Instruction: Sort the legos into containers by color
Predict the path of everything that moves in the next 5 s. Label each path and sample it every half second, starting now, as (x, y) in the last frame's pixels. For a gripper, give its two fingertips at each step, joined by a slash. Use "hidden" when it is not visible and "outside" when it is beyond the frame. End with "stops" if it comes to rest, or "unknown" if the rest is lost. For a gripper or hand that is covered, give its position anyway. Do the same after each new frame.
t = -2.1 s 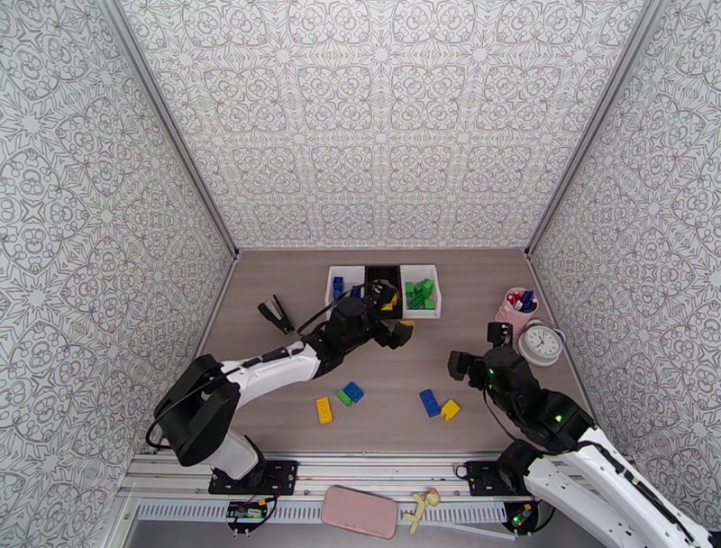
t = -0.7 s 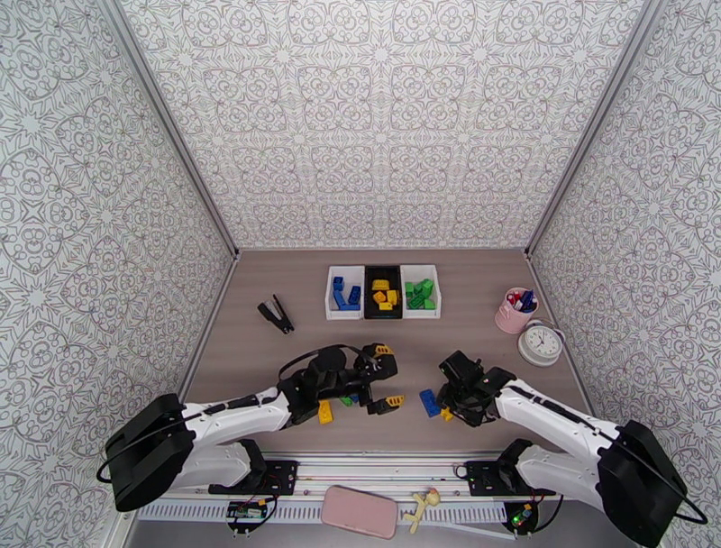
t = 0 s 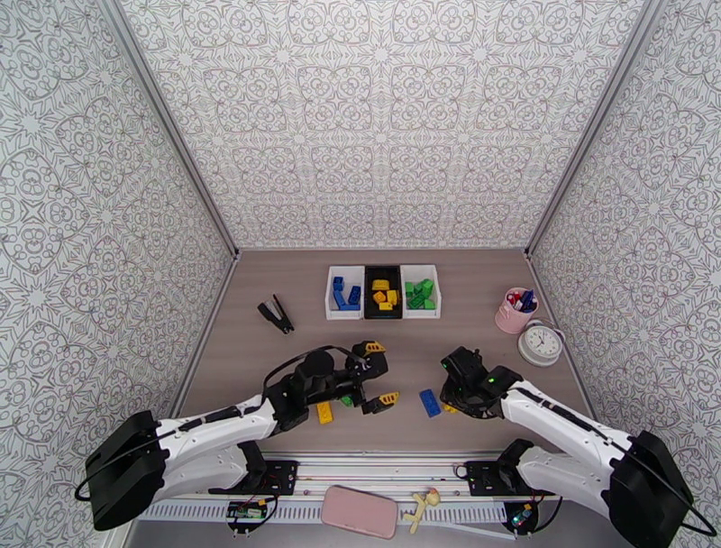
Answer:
small yellow lego brick: (451, 404) hidden hidden (377, 298) (377, 299) stops
left gripper: (398, 396)/(382, 347) (384, 384)/(358, 341) (373, 376)/(336, 339) (369, 373)/(329, 340) (358, 382)/(321, 352) (345, 394)/(311, 368) (337, 406)/(311, 390) (335, 413)/(315, 404) (331, 413)/(319, 406) (338, 381)/(326, 374) (348, 347)/(336, 339)
right gripper: (445, 404)/(457, 397) (419, 348)/(431, 341) (390, 300)/(402, 295) (374, 287)/(393, 284) (375, 293)/(396, 282) (380, 303)/(400, 280) (383, 309)/(403, 278) (383, 311)/(403, 280) (383, 311)/(404, 280) (388, 311)/(411, 280) (393, 311)/(418, 280)

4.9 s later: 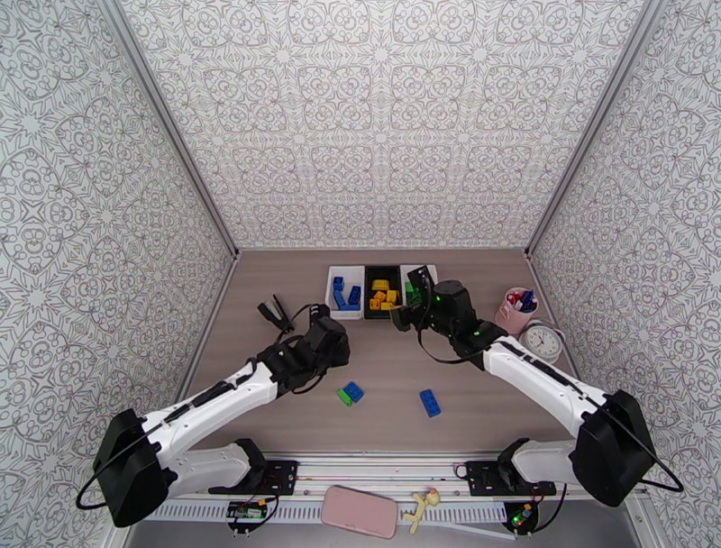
long blue lego brick: (429, 403) (429, 403) (429, 403) (429, 403) (429, 403) (429, 403) (429, 403) (433, 403) hidden (377, 316) (362, 298)
left gripper: (344, 354)/(332, 346) (372, 305)/(362, 297) (390, 282)/(374, 276) (394, 281)/(368, 274) (386, 299)/(357, 281) (378, 341)/(354, 308) (374, 363)/(355, 324) (374, 368)/(357, 328) (372, 372)/(353, 331) (365, 375)/(344, 336) (359, 377)/(333, 339)
right gripper: (392, 310)/(417, 280) (399, 314)/(426, 284) (404, 315)/(432, 284) (409, 320)/(437, 288) (413, 338)/(439, 306) (413, 376)/(435, 347) (418, 400)/(436, 380) (425, 405)/(439, 394) (418, 387)/(431, 379) (386, 339)/(398, 332) (357, 303)/(369, 297)

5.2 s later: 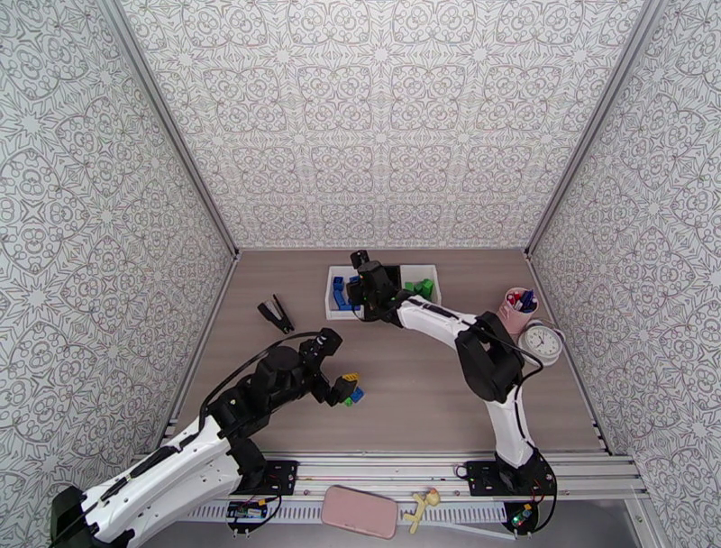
left gripper: (357, 377)/(330, 339) (358, 377)/(331, 339) (360, 378)/(339, 341) (366, 388)/(351, 353) (367, 398)/(354, 368) (362, 398)/(352, 379) (363, 385)/(354, 373) (362, 349)/(353, 337) (356, 302)/(343, 296) (361, 282)/(344, 278) (350, 280)/(327, 275)
right gripper: (349, 294)/(362, 289) (345, 288)/(361, 278) (356, 293)/(379, 271) (383, 315)/(407, 284) (397, 330)/(421, 296) (402, 333)/(426, 299) (404, 332)/(430, 298) (402, 332)/(430, 298) (396, 332)/(425, 298) (395, 334)/(425, 299) (381, 352)/(404, 318)

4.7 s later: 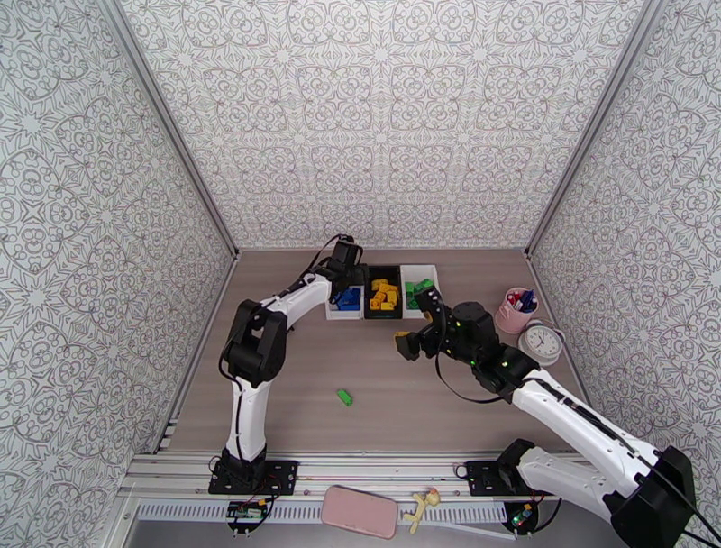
left gripper: (364, 278)/(345, 275) (341, 281)/(315, 276) (318, 284)/(285, 276) (311, 287)/(276, 279) (310, 288)/(275, 280) (311, 291)/(277, 281) (330, 311)/(299, 293) (359, 338)/(330, 313) (375, 351)/(347, 323) (377, 353)/(350, 324) (364, 344)/(335, 318)
right gripper: (395, 335)/(425, 301) (372, 364)/(390, 329) (348, 392)/(355, 356) (339, 404)/(341, 376) (340, 403)/(344, 388) (343, 397)/(349, 387) (367, 372)/(375, 363) (400, 330)/(410, 323) (406, 298)/(418, 294) (405, 283)/(420, 281) (413, 284)/(435, 274)

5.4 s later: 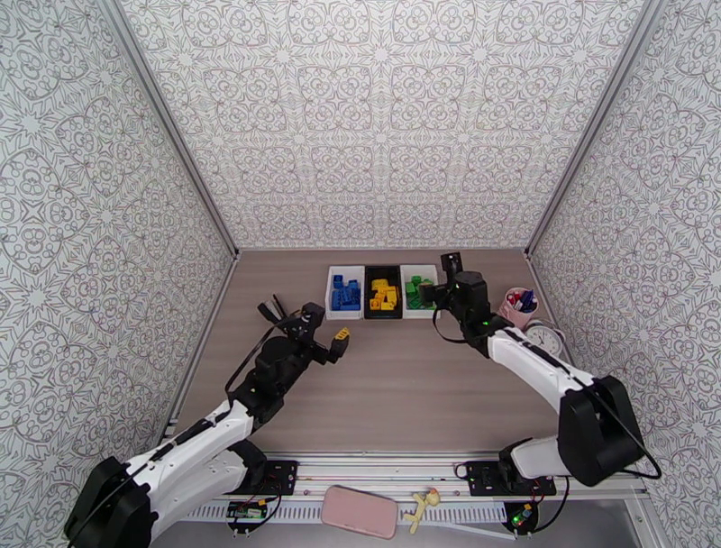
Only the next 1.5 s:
left gripper: (347, 331)/(315, 311) (327, 327)/(291, 314) (308, 323)/(266, 317) (292, 319)/(247, 319)
right gripper: (422, 292)/(449, 270) (437, 300)/(471, 286) (452, 309)/(493, 303) (464, 316)/(510, 316)

